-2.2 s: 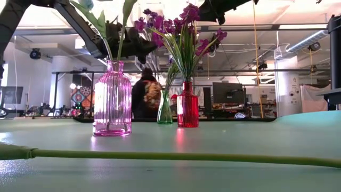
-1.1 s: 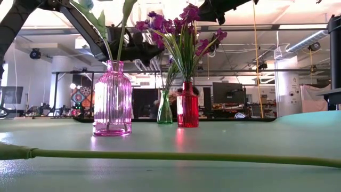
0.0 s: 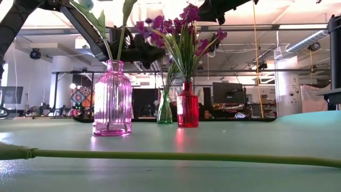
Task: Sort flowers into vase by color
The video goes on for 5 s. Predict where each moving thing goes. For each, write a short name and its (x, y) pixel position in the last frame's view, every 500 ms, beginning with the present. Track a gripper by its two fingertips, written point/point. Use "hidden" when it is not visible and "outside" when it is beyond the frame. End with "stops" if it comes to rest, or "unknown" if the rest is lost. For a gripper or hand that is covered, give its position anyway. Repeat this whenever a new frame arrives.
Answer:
purple flower sprig with grassy leaves: (159, 57) (158, 65) (158, 67) (159, 69) (159, 71) (158, 71) (156, 71) stops
robot's left gripper: (165, 51)/(165, 48) (165, 55)/(164, 50) (164, 56)/(163, 47) (164, 64)/(164, 53) (157, 65)/(159, 57) (150, 61)/(153, 52) (144, 54)/(147, 47) (128, 41)/(133, 34) (121, 23)/(128, 16) (107, 4)/outside (89, 10)/outside
robot's right gripper: (194, 18)/(197, 22) (194, 18)/(197, 22) (194, 18)/(197, 22) (194, 18)/(197, 22) (194, 18)/(197, 22) (194, 18)/(197, 22) (194, 18)/(197, 22) (196, 13)/(199, 18) outside outside/(219, 9) (258, 9)/(262, 21)

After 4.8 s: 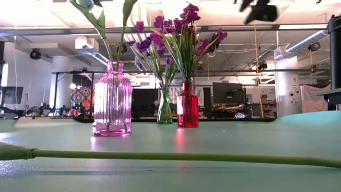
tulip with long green stem: (133, 155) (133, 155) (133, 155) (133, 155) (133, 155) (133, 155) (133, 155) (133, 155) (134, 155) (135, 154) (123, 45)
robot's left gripper: (103, 7)/outside (84, 10)/outside (67, 3)/outside outside outside outside outside outside outside outside outside
robot's right gripper: (239, 11)/(243, 22) (271, 4)/(272, 19) outside/(262, 21) outside/(191, 25) (175, 5)/(176, 33) (134, 1)/(143, 25) (91, 23)/(111, 48) outside/(57, 110) (36, 117)/(52, 117) (42, 124)/(42, 124) (64, 10)/(64, 10)

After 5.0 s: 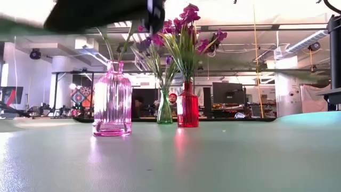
tulip with long green stem: (123, 45) (205, 9) (210, 6) hidden hidden hidden hidden hidden hidden (120, 7) (125, 12)
robot's right gripper: (64, 10)/(64, 10) outside outside outside outside outside outside outside outside outside outside

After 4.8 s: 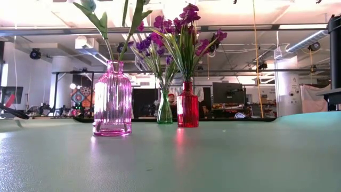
tulip with long green stem: (125, 12) (124, 13) (123, 13) (121, 16) (120, 23) (122, 28) (122, 32) (123, 34) stops

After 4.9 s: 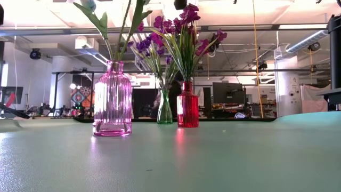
robot's right gripper: outside outside outside outside outside outside outside outside/(291, 14) outside outside outside

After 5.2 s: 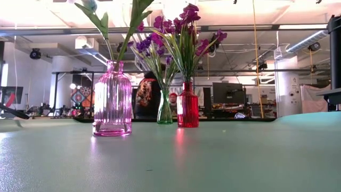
robot's left gripper: outside outside outside outside outside outside outside outside outside outside (307, 50)/(307, 50)

